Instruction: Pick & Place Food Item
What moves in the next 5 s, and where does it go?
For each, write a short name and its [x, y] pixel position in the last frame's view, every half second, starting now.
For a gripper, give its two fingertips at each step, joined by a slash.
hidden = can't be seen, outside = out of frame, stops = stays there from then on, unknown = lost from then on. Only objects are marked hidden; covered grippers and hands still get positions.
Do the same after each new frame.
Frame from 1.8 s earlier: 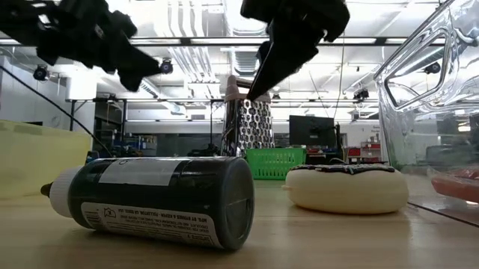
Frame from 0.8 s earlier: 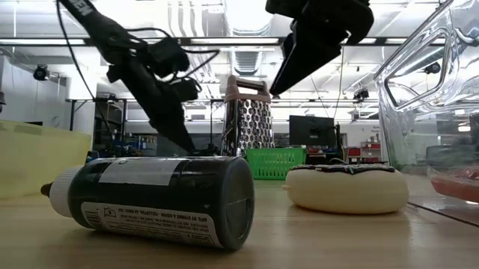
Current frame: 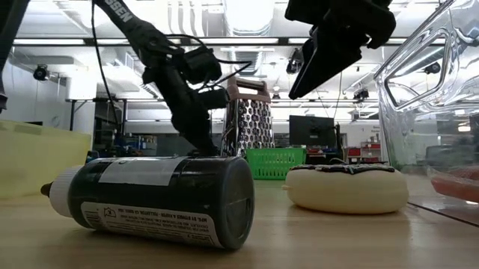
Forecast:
small white-labelled bottle: hidden hidden hidden hidden hidden hidden [184, 128] [134, 99] hidden hidden hidden
robot's left gripper: [214, 159]/[214, 159] [218, 159]/[217, 161] [210, 163]/[208, 166] [213, 173]/[209, 175] [213, 177]/[211, 179] [210, 175]/[209, 176] [189, 132]/[188, 132] [121, 106]/[116, 104] [41, 102]/[28, 97] outside outside

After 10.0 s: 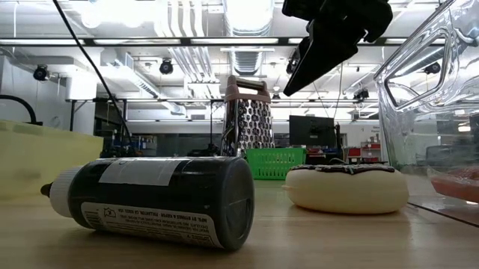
tan glazed donut: hidden hidden hidden hidden hidden hidden hidden [125, 12] hidden [222, 8] [231, 20]
robot's left gripper: outside outside outside outside outside outside outside [126, 15]/[126, 15] outside outside [223, 18]/[223, 18]
robot's right gripper: [293, 90]/[287, 94] [292, 90]/[287, 94] [292, 90]/[287, 94] [292, 90]/[287, 94] [292, 90]/[287, 94] [292, 90]/[287, 94] [252, 55]/[250, 63] [236, 18]/[237, 31] [241, 4]/[241, 19] [244, 0]/[243, 18] [240, 15]/[243, 30]

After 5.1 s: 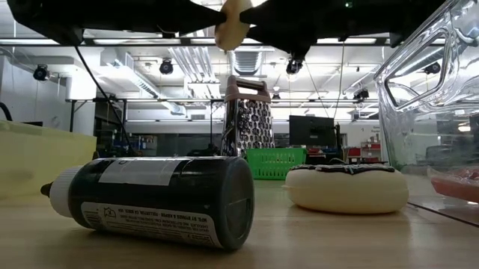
tan glazed donut: [234, 22] [235, 21] [235, 21] [236, 28] [238, 37] [246, 60] [255, 86] [263, 108] [271, 130] [271, 139] [269, 145]
robot's left gripper: [223, 17]/[223, 17] [223, 16]/[223, 16] [224, 15]/[224, 15] [225, 18]/[225, 18] [223, 21]/[226, 18] [205, 12]/[206, 5] [193, 32]/[192, 26] [192, 36]/[190, 29] stops
robot's right gripper: [240, 19]/[244, 33] [233, 8]/[239, 23] [236, 19]/[236, 20] [239, 36]/[239, 36] [239, 38]/[239, 38] [242, 50]/[242, 50] [258, 92]/[258, 92] [271, 100]/[271, 100] [274, 130]/[274, 130] [273, 150]/[273, 150] [265, 145]/[266, 145]

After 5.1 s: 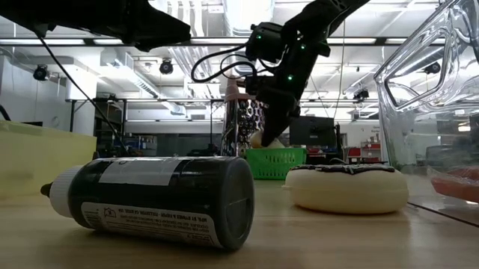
tan glazed donut: [269, 146] [271, 149] [274, 151] [280, 149] stops
chocolate-frosted donut: [347, 189] [347, 189] [347, 189] [347, 189] [347, 189] [347, 189] [347, 189] [347, 189] [343, 188] [335, 187] [316, 182]
clear plastic bin: [434, 116] [434, 116] [434, 116] [434, 116] [434, 116] [434, 116] [439, 116] [446, 118] [448, 119] stops
red item in clear packaging: [457, 185] [457, 185] [457, 185] [457, 185] [457, 185] [457, 185] [461, 185] [467, 184] stops
robot's right gripper: [265, 145]/[267, 145] [267, 147]/[272, 145] [264, 137]/[271, 136] [263, 110]/[264, 108] [299, 80]/[285, 92] [321, 84]/[297, 103] [329, 125]/[301, 139] [334, 171]/[303, 172] [326, 175]/[303, 173] [316, 177]/[314, 177] [302, 170]/[302, 170]

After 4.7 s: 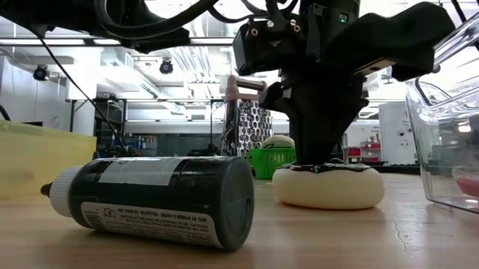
chocolate-frosted donut: [328, 186] [306, 178] [268, 143] [261, 122] [265, 122] [270, 122] [274, 119] [278, 126] [282, 134] [285, 140] [285, 142]
robot's left gripper: [189, 40]/[187, 34] [188, 44]/[186, 39] [183, 46]/[176, 41] [182, 48]/[176, 44] [182, 50]/[176, 46] stops
robot's right gripper: [309, 176]/[309, 176] [295, 165]/[294, 165] [261, 127]/[261, 127] [259, 105]/[259, 105] [261, 111]/[261, 111] [267, 109]/[267, 109] [273, 108]/[273, 108] [279, 119]/[279, 119] [286, 131]/[286, 131] [287, 142]/[287, 142] [285, 146]/[285, 146]

